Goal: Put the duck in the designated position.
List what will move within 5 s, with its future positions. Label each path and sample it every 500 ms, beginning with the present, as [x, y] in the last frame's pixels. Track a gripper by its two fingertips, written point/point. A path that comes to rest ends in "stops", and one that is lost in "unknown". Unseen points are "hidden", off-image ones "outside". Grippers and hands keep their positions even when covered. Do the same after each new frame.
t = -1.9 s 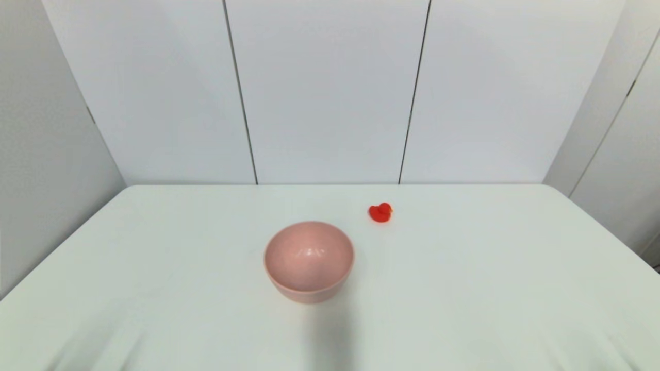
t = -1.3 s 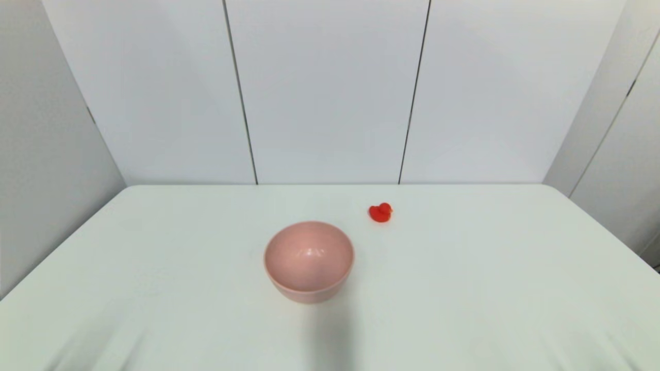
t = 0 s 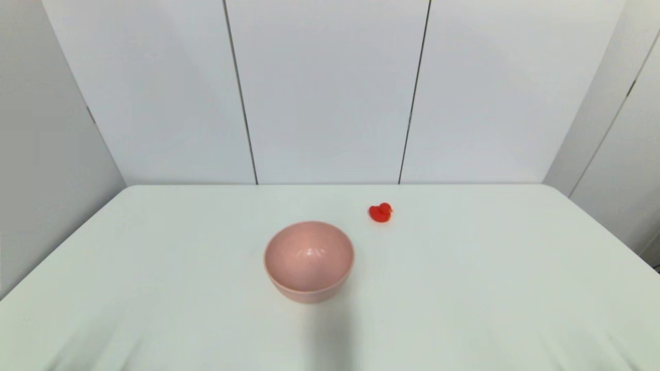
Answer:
robot's left gripper: outside outside/[35, 307] [133, 127]/[185, 164] [271, 112]/[303, 142] [336, 156]/[362, 185] [362, 171]/[389, 200] [380, 190]/[407, 220] [375, 189]/[400, 219] [371, 187]/[396, 216] [365, 185]/[390, 213] [365, 190]/[389, 218]

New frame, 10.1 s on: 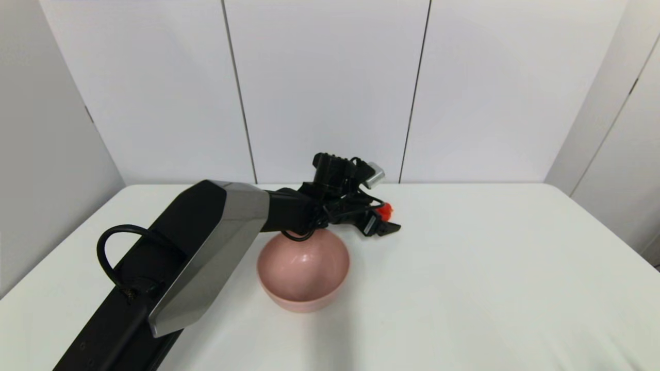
red toy duck: [383, 212] [385, 213] [385, 213] [383, 205] [373, 178] [360, 156] [323, 153] [247, 171] [193, 224] [183, 259] [191, 264]
robot's left gripper: [368, 201]/[394, 225] [374, 206]/[386, 217] [378, 209]/[383, 213] [377, 200]/[381, 204] [366, 173]/[370, 177] [356, 151]/[361, 155] [330, 146]/[336, 151] [238, 161]/[245, 164] [178, 224]/[186, 226] [172, 264]/[180, 266] [184, 261]/[192, 263]

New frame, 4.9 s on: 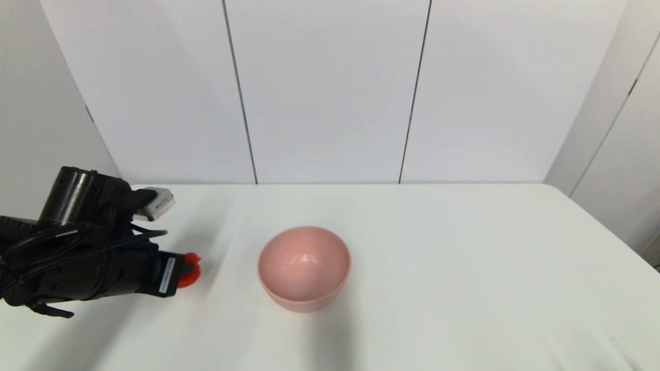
red toy duck: [188, 270] [199, 255] [204, 258] [207, 264] [209, 264] [208, 266] stops
robot's left gripper: [180, 266]/[188, 267] [194, 250]/[202, 251] [198, 254]/[206, 256] [202, 261]/[209, 262] [203, 261]/[211, 262] [203, 257]/[210, 259] [192, 258]/[220, 263] [178, 225]/[220, 230] [136, 160]/[193, 167] [1, 158]/[88, 174] outside/[34, 268]

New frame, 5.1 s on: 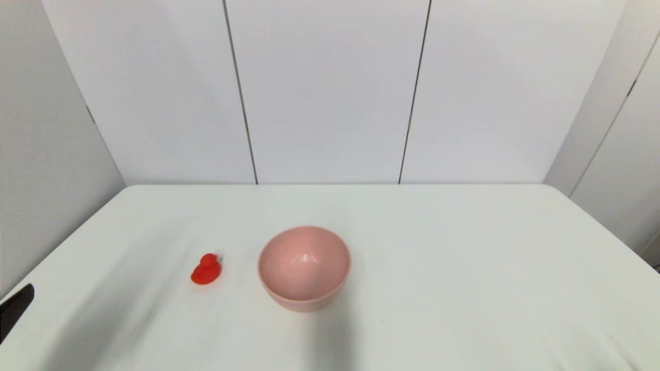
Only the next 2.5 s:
robot's left gripper: outside/[34, 285] outside/[40, 358] outside outside outside outside

